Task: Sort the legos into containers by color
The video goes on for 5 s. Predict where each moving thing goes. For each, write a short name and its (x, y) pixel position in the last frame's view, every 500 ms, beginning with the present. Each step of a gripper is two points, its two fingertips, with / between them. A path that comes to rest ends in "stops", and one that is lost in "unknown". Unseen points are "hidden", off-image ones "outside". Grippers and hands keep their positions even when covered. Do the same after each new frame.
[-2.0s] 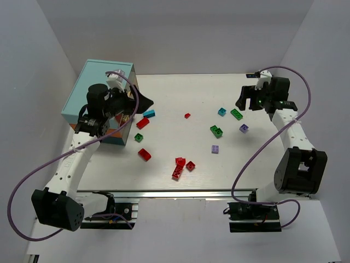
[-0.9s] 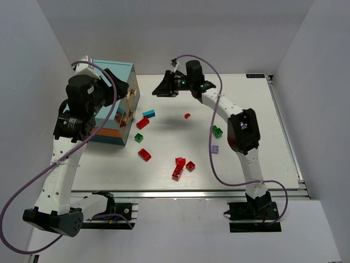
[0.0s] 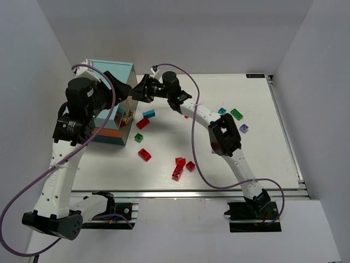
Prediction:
clear plastic drawer: (121, 98) (121, 98) (121, 98) (124, 98) (130, 98) (133, 98) stops
robot's left gripper: (117, 93)/(130, 86) (117, 95)/(130, 88) (119, 96)/(131, 89) (121, 99)/(133, 92) (123, 97)/(135, 91) (131, 99)/(141, 94) (152, 108)/(160, 106) (178, 124)/(185, 125) (177, 159)/(188, 163) (175, 165)/(187, 171) (174, 169)/(182, 173)
robot's right gripper: (127, 94)/(132, 98) (126, 93)/(130, 97) (126, 93)/(128, 94) (130, 93)/(131, 94) (142, 94)/(143, 95) (149, 93)/(152, 95) (177, 96)/(181, 94) (208, 111)/(213, 103) (222, 114)/(229, 106) (222, 117)/(229, 110) (223, 118)/(231, 111)

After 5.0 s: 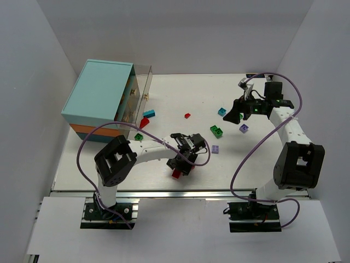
long red brick: (177, 172) (177, 170) hidden (130, 94) (132, 101) stops
square red brick: (190, 166) (190, 166) (190, 166) (190, 166) (190, 166) (190, 166) (190, 166) hidden (144, 91) (132, 98) (127, 118)
robot's left gripper: (174, 169)/(183, 174) (176, 164)/(182, 167) (156, 96)/(163, 96) (127, 87)/(134, 87) (123, 92)/(138, 91) (131, 116)/(146, 115) (128, 140)/(142, 138) (131, 158)/(143, 154) (133, 170)/(145, 164) (135, 166)/(146, 159) (133, 163)/(144, 156)
robot's right gripper: (223, 118)/(230, 111) (224, 119)/(230, 112) (215, 133)/(216, 130) (202, 143)/(203, 133) (197, 153)/(200, 141) (192, 169)/(197, 156) (187, 173)/(192, 163) (194, 165)/(196, 159) (153, 106)/(155, 100) (127, 98)/(130, 92) (128, 104)/(135, 95)

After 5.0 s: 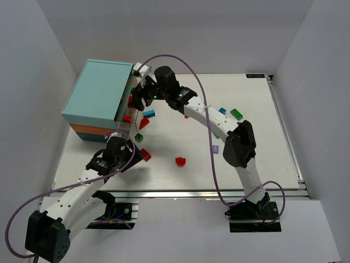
long red brick: (132, 102) (132, 102) (132, 101) (133, 100) (133, 100) (133, 100) hidden (133, 100) (131, 107) (131, 110) (131, 110)
rectangular red brick: (144, 155) (144, 155) (144, 155) (144, 155) (145, 157) (155, 156) (157, 106) hidden (137, 98) stops
robot's left gripper: (133, 163)/(144, 156) (136, 163)/(148, 155) (142, 160)/(152, 152) (144, 159)/(150, 154) (144, 161)/(149, 157) (153, 162)/(159, 161) (156, 112)/(163, 112) (131, 87)/(138, 86) (125, 95)/(139, 95) (117, 97)/(132, 94) (111, 108)/(126, 103)
robot's right gripper: (128, 104)/(135, 95) (154, 94)/(162, 85) (162, 103)/(170, 95) (166, 103)/(174, 95) (173, 111)/(180, 104) (176, 117)/(183, 109) (184, 120)/(192, 112) (188, 148)/(191, 135) (188, 158)/(185, 144) (183, 168)/(177, 154) (180, 166)/(177, 155)

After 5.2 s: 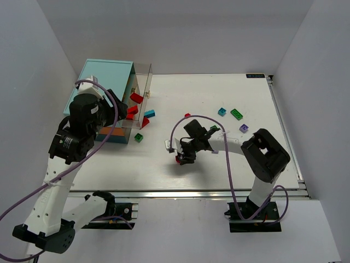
rounded red brick: (180, 159) (171, 116) (139, 88) (123, 104) hidden hidden hidden hidden hidden hidden hidden
tiny red brick: (187, 116) hidden (187, 116) (187, 116) (187, 116) (187, 116) (187, 116) (187, 116) (188, 117) (180, 109) (141, 89)
robot's left gripper: (111, 110)/(126, 105) (118, 126)/(131, 122) (122, 139)/(133, 135) (121, 142)/(133, 138) (123, 146)/(135, 141) (128, 146)/(139, 142) (129, 147)/(140, 142) (129, 147)/(140, 142) (129, 147)/(141, 142) (129, 145)/(141, 141) (129, 142)/(140, 138)
robot's right gripper: (180, 163)/(179, 157) (169, 121)/(170, 114) (133, 85)/(136, 79) (123, 95)/(128, 86) (162, 84)/(164, 76) (187, 109)/(185, 99) (192, 120)/(188, 111) (187, 120)/(184, 113) (187, 119)/(186, 117) (178, 108)/(178, 106) (134, 85)/(135, 83)

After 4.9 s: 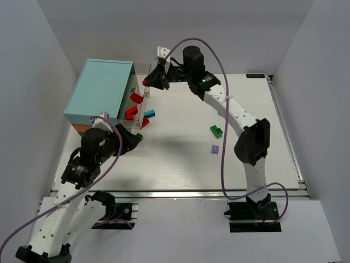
tiny red brick: (145, 83) (131, 103) (126, 100) (126, 100) (126, 100) (126, 100) (126, 100) (126, 100) (126, 100) (126, 100) hidden
long red brick: (143, 123) (143, 123) (143, 123) (143, 123) (143, 123) (143, 123) (143, 124) (147, 125) (167, 129) (172, 130) (172, 130)
robot's left gripper: (129, 142)/(140, 138) (127, 143)/(138, 139) (127, 145)/(136, 141) (129, 147)/(138, 143) (127, 149)/(136, 144) (124, 150)/(133, 145) (123, 151)/(132, 145) (122, 151)/(131, 146) (122, 149)/(131, 144) (131, 145)/(141, 141) (162, 125)/(173, 125)
robot's right gripper: (144, 83)/(144, 80) (125, 96)/(128, 87) (167, 87)/(167, 87) (166, 110)/(166, 110) (151, 110)/(151, 110) (143, 116)/(143, 116) (141, 121)/(141, 121) (145, 122)/(145, 122) (169, 127)/(169, 127) (173, 122)/(177, 118) (196, 110)/(196, 110)

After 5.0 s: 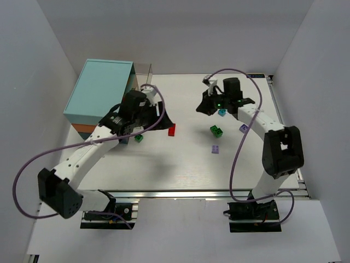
clear plastic drawer: (135, 96) (135, 96) (135, 96) (135, 96) (135, 96) (135, 96) (135, 96) (135, 96) (128, 96) (123, 96) (123, 96)
long red brick: (172, 130) (172, 130) (172, 130) (174, 127) hidden hidden (133, 90) (133, 90) hidden hidden hidden
robot's left gripper: (162, 125)/(173, 125) (166, 131)/(178, 131) (168, 131)/(179, 131) (170, 130)/(176, 130) (169, 78)/(176, 78) (139, 77)/(145, 77) (130, 84)/(142, 84) (158, 80)/(158, 80) (147, 92)/(153, 92) (131, 91)/(145, 92) (137, 90)/(141, 91)
robot's right gripper: (196, 110)/(196, 110) (209, 104)/(219, 99) (211, 105)/(220, 101) (212, 106)/(220, 101) (213, 110)/(213, 110) (210, 112)/(210, 112) (208, 116)/(210, 113) (210, 113)/(210, 113) (211, 111)/(211, 111) (211, 111)/(211, 111) (207, 112)/(208, 110)

